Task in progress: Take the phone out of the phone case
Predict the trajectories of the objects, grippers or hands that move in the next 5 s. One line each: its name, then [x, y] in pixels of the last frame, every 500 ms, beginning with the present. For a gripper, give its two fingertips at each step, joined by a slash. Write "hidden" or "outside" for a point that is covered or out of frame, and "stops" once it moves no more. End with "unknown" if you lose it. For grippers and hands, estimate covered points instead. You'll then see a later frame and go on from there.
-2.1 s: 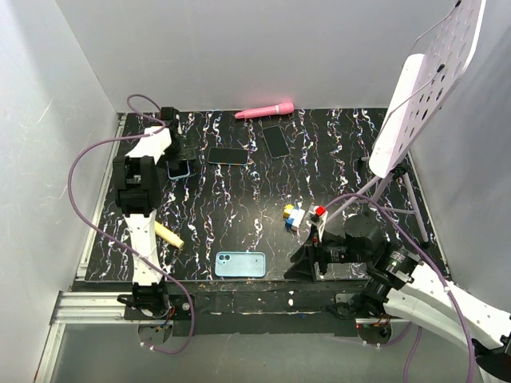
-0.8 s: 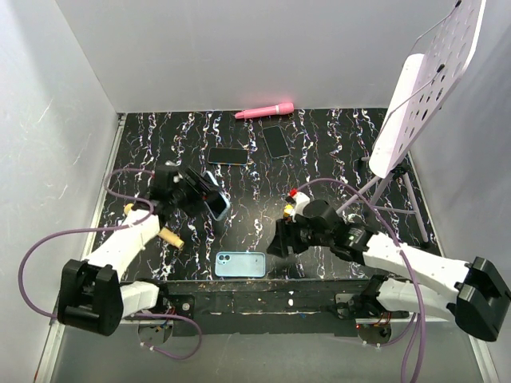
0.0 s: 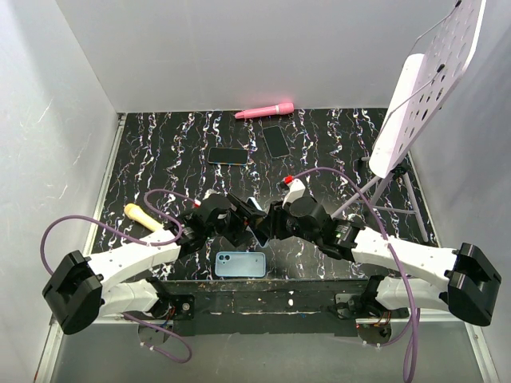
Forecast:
dark smartphone: [256, 222] [256, 212] [263, 215] [264, 210] [266, 203] [262, 240] [262, 246] [263, 244] [274, 227] [278, 223] [280, 225]
light blue phone case: [256, 222] [256, 212] [263, 215] [264, 210] [266, 203] [262, 240] [262, 246] [263, 244] [274, 227] [278, 223] [280, 225]
robot's left gripper: [253, 230]/[262, 213] [250, 220]/[263, 207] [237, 204]/[248, 199] [257, 208]/[260, 206] [262, 206]/[263, 206] [257, 240]/[258, 241] [258, 246]/[258, 246] [260, 241]/[260, 243] [245, 229]/[250, 234] [251, 238]/[254, 240] [256, 239]/[256, 240]
robot's right gripper: [258, 225]/[265, 223] [259, 224]/[260, 223] [268, 226]/[269, 226] [269, 218]/[269, 218] [269, 220]/[271, 218] [271, 233]/[274, 230] [268, 228]/[268, 226] [265, 226]/[265, 226] [283, 208]/[283, 207] [288, 205]/[288, 205] [287, 209]/[287, 209]

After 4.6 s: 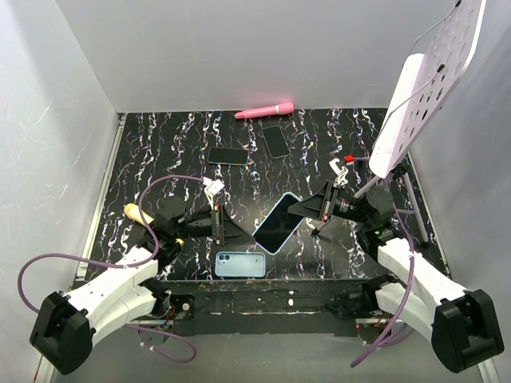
dark smartphone: [279, 223] [280, 225] [283, 226] [286, 225] [289, 228] [289, 232] [287, 229] stops
light blue phone case: [279, 223] [280, 225] [283, 226] [286, 225] [289, 228] [289, 232] [287, 229] stops
robot's left gripper: [253, 238]/[255, 239] [257, 239]/[257, 239] [258, 240]/[258, 241] [262, 241]/[261, 242] [266, 239]/[265, 241] [258, 244]/[248, 261] [264, 240]/[259, 250] [264, 240]/[259, 252] [266, 245]/[263, 251] stops
robot's right gripper: [288, 207]/[288, 207] [287, 209]/[287, 209] [291, 211]/[291, 211] [296, 209]/[295, 209] [296, 207]/[294, 208] [298, 212]/[297, 212] [295, 208]/[294, 209] stops

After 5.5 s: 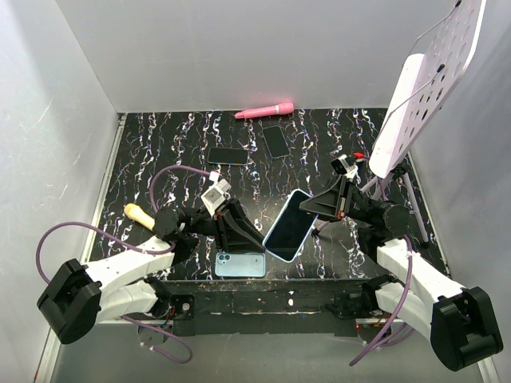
dark smartphone: [291, 225] [293, 222] [298, 218] [301, 215] [300, 211] [292, 218] [284, 225] stops
light blue phone case: [291, 225] [293, 222] [298, 218] [301, 215] [300, 210] [292, 217] [284, 225] stops
robot's left gripper: [269, 243]/[266, 247] [273, 241]/[270, 245] [280, 240]/[279, 242] [290, 238]/[291, 241] [283, 224]/[285, 224] [266, 214]/[268, 214] [237, 229]/[254, 237] [246, 230]/[261, 238] [262, 241]/[271, 246] stops
robot's right gripper: [298, 205]/[297, 205] [299, 200]/[298, 201] [301, 193]/[299, 193] [302, 194]/[300, 194] [301, 184]/[300, 185] [300, 187]/[299, 190] [291, 202]/[291, 203] stops

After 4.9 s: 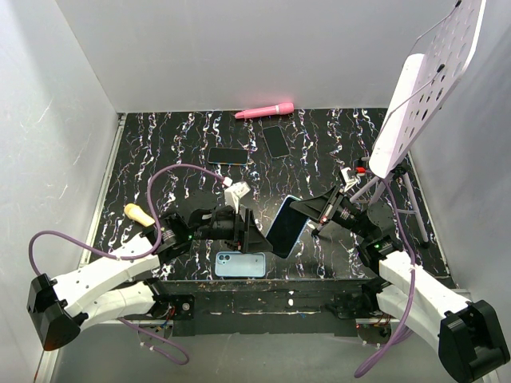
dark smartphone: [287, 227] [289, 226] [286, 222] [277, 211] [262, 200] [250, 192] [245, 187] [242, 184] [229, 190] [216, 190] [212, 192]
light blue phone case: [287, 227] [289, 226] [286, 221] [277, 210] [262, 199] [249, 192] [244, 187] [241, 183] [263, 197] [273, 204] [271, 204]
robot's left gripper: [263, 243]/[272, 247] [272, 244]/[279, 246] [286, 242]/[287, 242] [283, 233]/[283, 233] [263, 214]/[264, 213] [256, 203]/[257, 202] [254, 199]/[254, 198] [250, 197]/[250, 196] [248, 205]/[248, 204] [227, 200]/[228, 199] [225, 198]/[225, 197]
robot's right gripper: [290, 203]/[290, 204] [291, 202]/[291, 203] [287, 199]/[286, 199] [283, 198]/[284, 199] [283, 211]/[285, 212] [276, 214]/[277, 218] [260, 211]/[261, 214] [251, 205]/[251, 208] [250, 202]/[252, 204] [264, 209]/[279, 212] [272, 206]/[287, 206]

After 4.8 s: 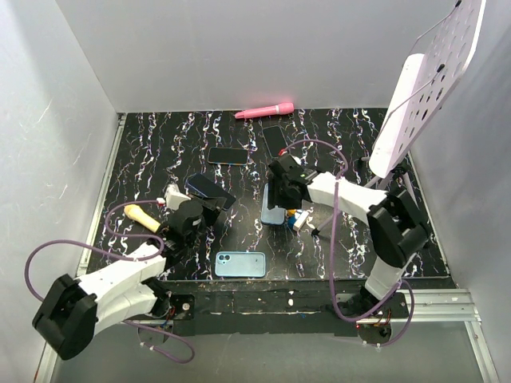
dark smartphone: [211, 191] [214, 192] [214, 192] [219, 182] [224, 172] [226, 174] [227, 174] [227, 174] [229, 182] stops
light blue phone case: [273, 204] [269, 204] [270, 198] [278, 194] [279, 196] [280, 196] [281, 199] [277, 208] [270, 219] [264, 227] [264, 228]
robot's left gripper: [222, 199]/[223, 198] [227, 196]/[227, 195] [224, 196]/[224, 194] [231, 179]/[231, 177] [236, 173]/[235, 171] [239, 178]/[239, 175] [237, 176]/[235, 164] [240, 185]/[238, 162] [225, 195]/[228, 170] [192, 182]/[202, 161] [183, 193]/[199, 178]
robot's right gripper: [270, 207]/[286, 208] [275, 208]/[288, 207] [278, 202]/[278, 202] [281, 185]/[281, 185] [285, 189]/[285, 189] [284, 191]/[284, 191] [284, 192]/[284, 192] [281, 200]/[281, 200] [272, 214]/[272, 214] [274, 221]/[274, 221] [273, 221]/[274, 220]

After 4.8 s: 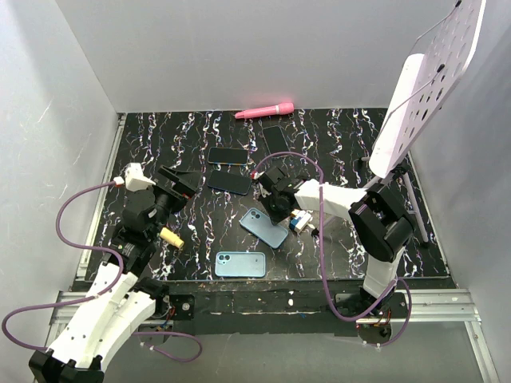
light blue phone case: [263, 228] [265, 227] [260, 227] [245, 258] [240, 263] stops
robot's left gripper: [184, 188]/[199, 171] [180, 192]/[199, 178] [166, 189]/[188, 175] [154, 189]/[177, 176] [154, 190]/[178, 177] [155, 190]/[179, 177] [177, 187]/[202, 177] [235, 174]/[251, 163] [198, 166]/[221, 156] [198, 187]/[220, 183] [202, 189]/[223, 187]
robot's right gripper: [273, 222]/[275, 221] [275, 219]/[275, 219] [265, 222]/[265, 222] [251, 248]/[251, 248] [245, 253]/[245, 253] [244, 256]/[245, 245] [253, 212]/[265, 199] [279, 234]/[291, 222] [263, 183]/[284, 176] [270, 146]/[291, 146] [265, 146]/[286, 147]

